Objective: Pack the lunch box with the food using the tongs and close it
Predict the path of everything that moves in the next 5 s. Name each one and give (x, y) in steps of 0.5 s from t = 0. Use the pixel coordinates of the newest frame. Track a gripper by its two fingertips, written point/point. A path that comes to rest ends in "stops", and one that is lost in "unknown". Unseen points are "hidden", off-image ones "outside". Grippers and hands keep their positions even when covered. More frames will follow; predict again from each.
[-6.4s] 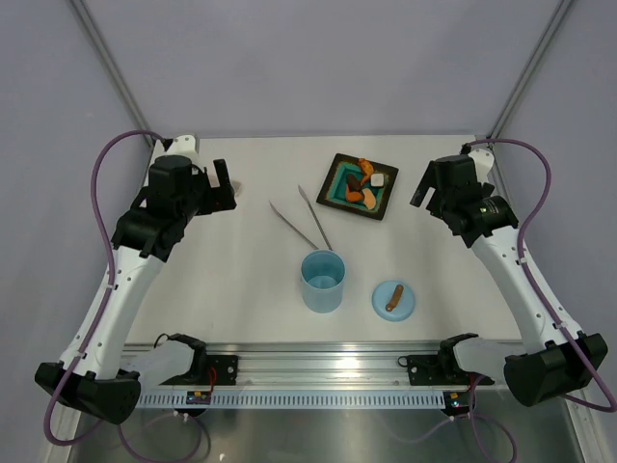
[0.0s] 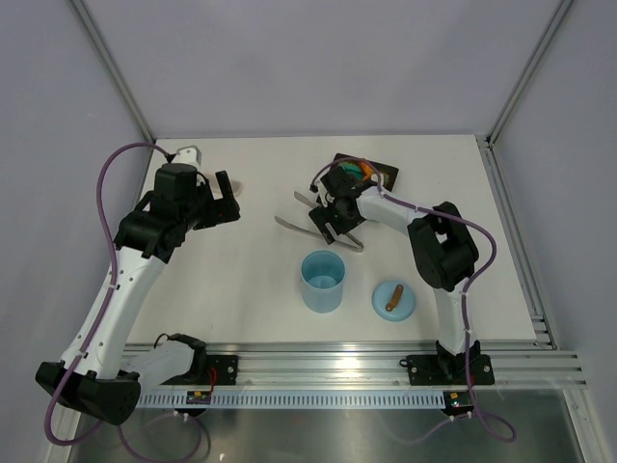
metal tongs: (320, 223) (325, 220) (321, 206) (363, 175) (391, 186) (392, 186) (388, 178) (385, 180) (383, 184) (384, 183) (381, 188)
left gripper: (221, 172)/(236, 216) (222, 172)/(237, 216) (222, 172)/(237, 216) (219, 171)/(235, 215) (216, 172)/(231, 217) (216, 172)/(230, 217) (217, 174)/(231, 218) (219, 174)/(232, 218) (220, 174)/(233, 218) (220, 175)/(233, 219) (239, 192)/(250, 234)
right gripper: (329, 241)/(346, 230) (334, 238)/(344, 231) (330, 225)/(339, 219) (365, 193)/(375, 190) (388, 195)/(403, 194) (389, 192)/(406, 192) (384, 182)/(401, 182) (382, 185)/(398, 184) (379, 188)/(394, 187) (381, 186)/(394, 185) (380, 194)/(393, 193)

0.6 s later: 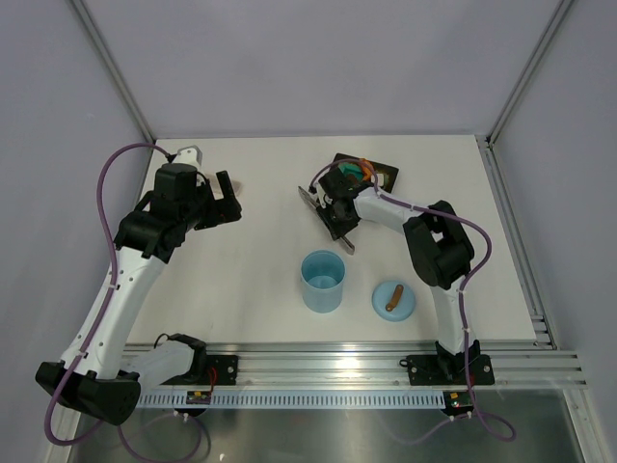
metal tongs: (326, 220) (326, 200) (373, 168) (393, 188) (391, 185) (387, 178) (384, 181) (383, 184) (383, 184) (380, 189) (380, 189)
left gripper: (222, 172)/(237, 216) (221, 172)/(237, 216) (218, 171)/(234, 215) (216, 172)/(230, 217) (216, 173)/(230, 217) (217, 174)/(232, 218) (219, 174)/(233, 218) (220, 174)/(233, 218) (223, 177)/(236, 221) (243, 196)/(254, 238) (259, 225)/(270, 266)
right gripper: (335, 237)/(343, 231) (335, 220)/(343, 214) (373, 186)/(384, 184) (389, 196)/(405, 195) (389, 191)/(407, 191) (383, 182)/(401, 182) (381, 186)/(397, 185) (380, 187)/(394, 186) (381, 187)/(394, 186) (380, 195)/(393, 195) (382, 198)/(394, 197)

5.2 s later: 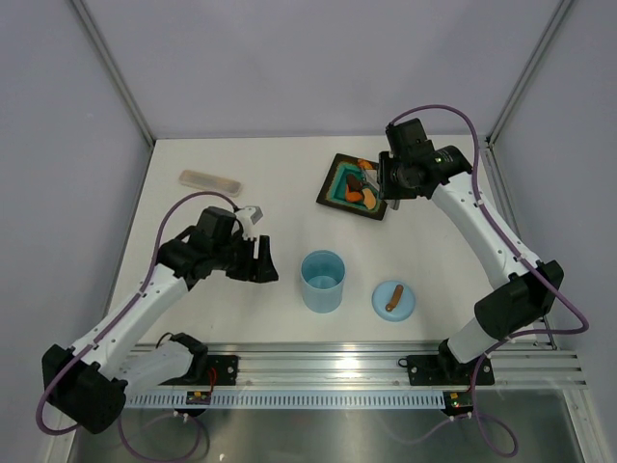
metal tongs: (381, 188) (383, 188) (387, 187) (382, 191) (377, 205) (388, 218) (420, 202) (435, 199) (435, 198) (407, 195) (368, 200)
blue cylindrical lunch box: (323, 281) (326, 278) (330, 274) (335, 265) (335, 263) (335, 263) (335, 263) (335, 263) (329, 255) (316, 239) (316, 239)
white sushi piece: (371, 176) (374, 175) (377, 175) (365, 175) (349, 187) (360, 199) (408, 179) (430, 174) (430, 174) (394, 174) (343, 182)
left gripper: (264, 236)/(275, 278) (286, 245)/(293, 287) (309, 249)/(315, 290) (310, 233)/(317, 274) (298, 223)/(309, 265) (303, 234)/(314, 277) (335, 273)/(336, 314) (367, 269)/(363, 305) (366, 256)/(356, 291) (336, 237)/(337, 274) (288, 214)/(306, 251)
right gripper: (383, 199)/(395, 197) (385, 199)/(397, 197) (387, 199)/(399, 197) (388, 204)/(400, 199) (389, 220)/(398, 210) (398, 235)/(408, 226) (425, 228)/(438, 223) (430, 223)/(445, 221) (430, 222)/(444, 220) (408, 216)/(421, 211) (379, 217)/(388, 208)

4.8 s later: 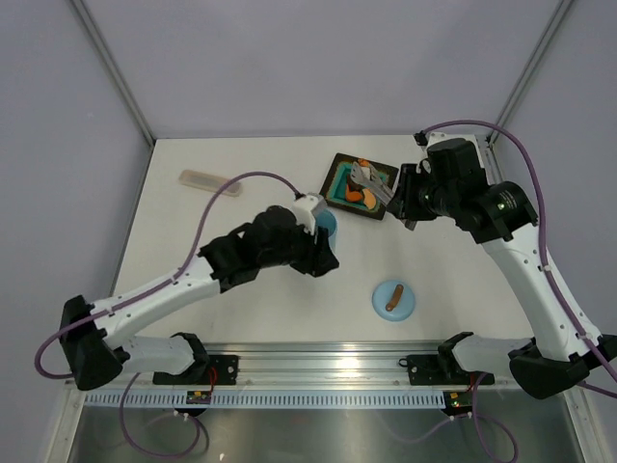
metal tongs: (383, 193) (351, 209) (348, 226) (347, 226) (356, 206) (383, 172) (379, 165) (375, 169) (373, 173) (373, 176) (372, 180)
white sushi piece: (363, 173) (318, 193) (315, 216) hidden hidden hidden hidden hidden hidden hidden hidden
left gripper: (323, 229)/(335, 266) (247, 197)/(270, 233) (250, 199)/(271, 236) (254, 197)/(274, 236) (254, 197)/(274, 236) (252, 199)/(271, 237) (251, 201)/(270, 239) (252, 201)/(270, 240) stops
right gripper: (390, 211)/(401, 203) (366, 225)/(373, 214) (361, 238)/(367, 226) (359, 238)/(366, 225) (365, 219)/(374, 209) (387, 187)/(399, 182) (378, 175)/(393, 174) (371, 175)/(387, 174) (370, 178)/(386, 176) (370, 181)/(387, 179) (368, 186)/(384, 184)

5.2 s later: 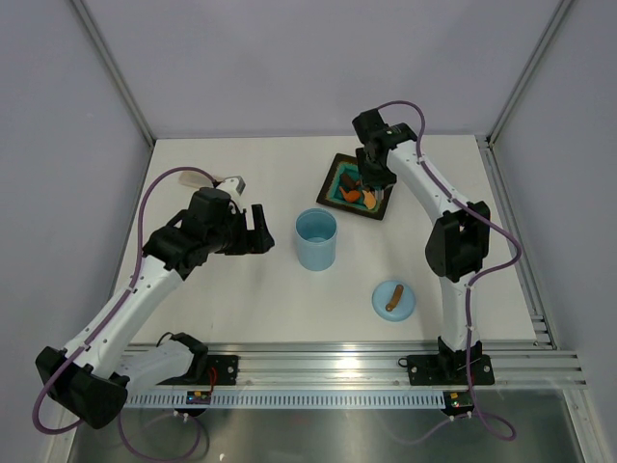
metal tongs: (371, 181) (372, 178) (378, 181) (381, 181) (380, 180) (377, 181) (376, 180) (375, 180) (376, 176) (376, 170) (369, 169)
orange shrimp: (367, 178) (369, 178) (372, 182) (372, 183) (371, 183) (371, 183) (371, 183) (371, 183) (370, 180) (368, 172) (357, 169)

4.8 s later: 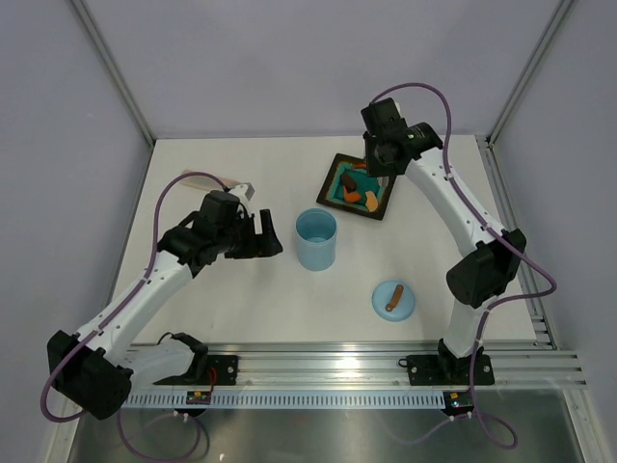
metal tongs: (375, 165) (356, 177) (347, 209) (347, 220) (358, 216) (369, 212) (380, 208) (390, 204) (401, 199) (412, 195) (423, 191)
orange shrimp: (365, 166) (338, 177) (322, 210) (320, 224) (321, 225) (321, 227) (321, 228) (322, 229) stops
right gripper: (372, 176)/(386, 175) (362, 194)/(374, 187) (359, 230)/(367, 220) (361, 241)/(369, 230) (369, 233)/(378, 225) (377, 225)/(386, 219) (385, 218)/(395, 213) (393, 210)/(404, 207) (401, 202)/(413, 201) (409, 195)/(422, 195) (417, 187)/(431, 189)

